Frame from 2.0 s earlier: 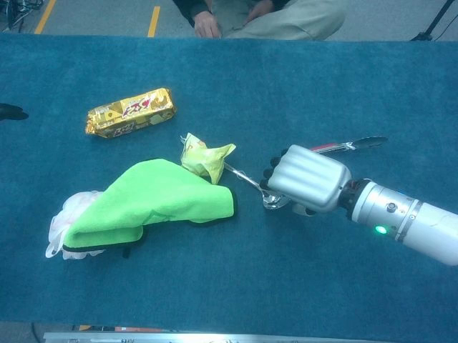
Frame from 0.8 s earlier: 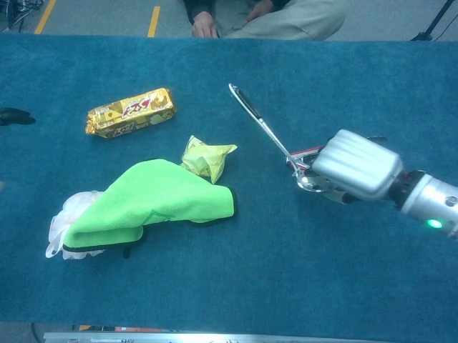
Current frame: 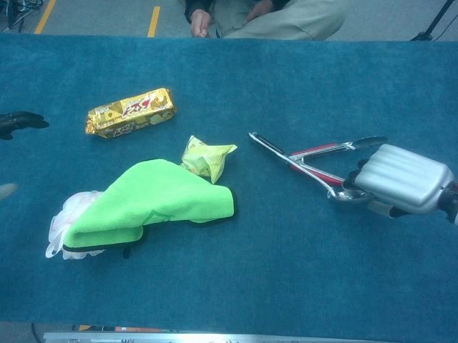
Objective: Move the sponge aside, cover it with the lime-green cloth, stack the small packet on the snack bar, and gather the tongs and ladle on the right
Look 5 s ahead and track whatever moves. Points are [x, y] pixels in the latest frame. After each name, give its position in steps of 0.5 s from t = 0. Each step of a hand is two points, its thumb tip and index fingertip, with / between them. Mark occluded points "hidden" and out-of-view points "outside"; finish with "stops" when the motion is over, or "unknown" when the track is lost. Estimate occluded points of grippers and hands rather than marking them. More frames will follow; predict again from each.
steel ladle: [313, 174] [317, 185] stops
small yellow-green packet: [206, 159] [206, 159] [206, 159] [206, 159] [206, 159] [206, 159] [206, 159] [206, 159] [207, 160] [204, 159] [193, 142]
left robot hand: [16, 186]/[49, 124] [21, 182]/[54, 119] [26, 173]/[60, 111] [63, 166]/[100, 106] [132, 169]/[174, 118] [163, 166]/[203, 121] [181, 166]/[218, 127] [185, 170]/[215, 141] [191, 174]/[216, 146] [194, 170]/[211, 142] [187, 152]/[198, 125]
right robot hand: [364, 202]/[347, 186] [381, 191]/[341, 165] [373, 152]/[331, 113] [391, 125]/[352, 69] [421, 116]/[389, 55] [423, 118]/[392, 59] [426, 118]/[395, 59] [430, 116]/[401, 56] [436, 115]/[408, 55] [438, 111]/[413, 49] [436, 110]/[411, 47]
human hand on the left: [208, 31]/[203, 36] [210, 35]/[204, 39] [213, 35]/[208, 38] [217, 34]/[210, 38] [215, 34]/[209, 37] [211, 35]/[206, 39] [213, 32]/[207, 36] [210, 34]/[203, 38] [208, 35]/[200, 39] [203, 33]/[197, 38] [203, 33]/[197, 37]

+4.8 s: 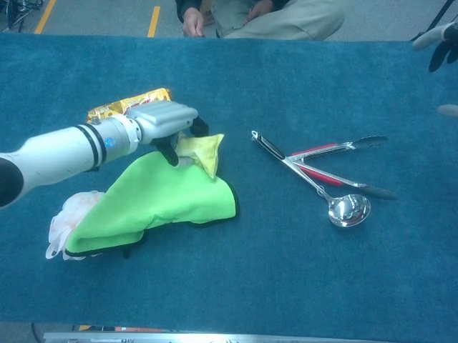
small yellow-green packet: [200, 152] [184, 127] [172, 111] [149, 82] [145, 89] stops
left robot hand: [192, 161]/[205, 135] [178, 137]/[187, 109] [168, 121]/[177, 92] [147, 92]/[152, 63] [127, 86]/[138, 61] [106, 79]/[122, 42] [89, 126]/[113, 92] [98, 160]/[124, 129] [120, 174]/[145, 145] [137, 180]/[160, 152] [130, 200]/[155, 174]
right robot hand: [437, 109]/[413, 46] [434, 110]/[409, 47] [433, 112]/[407, 48] [435, 114]/[409, 51] [434, 116]/[409, 54] [429, 117]/[402, 55] [427, 119]/[399, 57] [429, 120]/[401, 58] [433, 120]/[406, 58] [435, 121]/[410, 58] [439, 120]/[413, 57]
human hand on the left: [201, 33]/[195, 36] [207, 34]/[200, 38] [202, 35]/[195, 39] [204, 34]/[198, 38] [208, 34]/[202, 38] [205, 31]/[199, 35] [211, 34]/[205, 38] [215, 35]/[209, 38] [209, 34]/[202, 37] stops

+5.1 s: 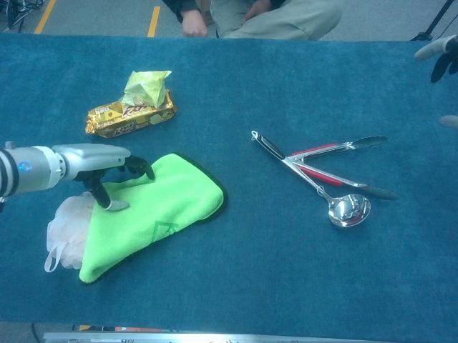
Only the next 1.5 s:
lime-green cloth: [148, 211] [139, 238] [140, 232] [140, 230]
pale pink mesh bath sponge: [79, 232] [70, 244] [72, 240] [73, 238]
left robot hand: [128, 204]/[153, 179] [114, 236]/[145, 207] [96, 177]/[126, 135] [48, 119]/[62, 59]
right robot hand: [440, 120]/[414, 56] [439, 121]/[414, 56] [451, 115]/[426, 50] outside
human hand on the left: [205, 34]/[199, 38] [198, 35]/[190, 39] [129, 32]/[121, 37] outside

